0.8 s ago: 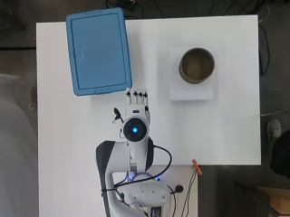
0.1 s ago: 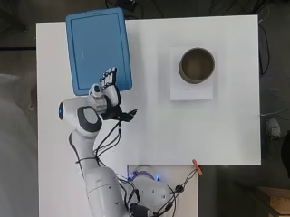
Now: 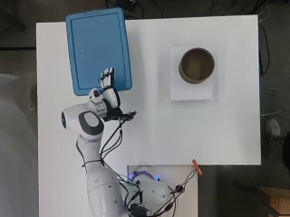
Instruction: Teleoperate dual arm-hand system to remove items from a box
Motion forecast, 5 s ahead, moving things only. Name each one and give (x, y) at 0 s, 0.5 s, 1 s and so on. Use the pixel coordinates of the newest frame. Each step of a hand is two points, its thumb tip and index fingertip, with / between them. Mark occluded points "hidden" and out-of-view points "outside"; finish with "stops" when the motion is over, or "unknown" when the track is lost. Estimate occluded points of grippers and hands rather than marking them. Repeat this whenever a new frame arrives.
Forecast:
blue plastic lid: (99, 52) (99, 52) (97, 49) (97, 43) (97, 36) (94, 24) (94, 25) (95, 25) (94, 23) (93, 15) (92, 7)
five-fingered robot hand: (101, 90)/(102, 74) (107, 90)/(109, 75) (101, 85)/(103, 72) (98, 81)/(101, 68) (95, 76)/(97, 61) (91, 67)/(91, 47) (95, 67)/(95, 50) (98, 66)/(99, 53) (100, 65)/(103, 54) (99, 58)/(104, 47) (98, 52)/(105, 39)

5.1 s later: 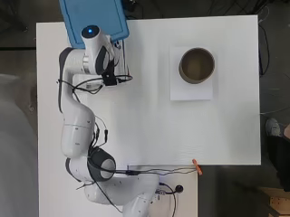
blue plastic lid: (92, 5) (98, 6) hidden hidden hidden hidden hidden hidden hidden hidden hidden
small red packet: hidden hidden (106, 52) hidden hidden hidden hidden hidden hidden (183, 79) (187, 72)
five-fingered robot hand: (98, 51)/(105, 38) (96, 49)/(102, 35) (94, 51)/(98, 34) (107, 52)/(116, 40) (102, 52)/(111, 40) (98, 51)/(106, 39) (97, 51)/(102, 39) (95, 51)/(98, 40) (137, 66)/(142, 53) (180, 78)/(186, 67) (182, 72)/(192, 59)

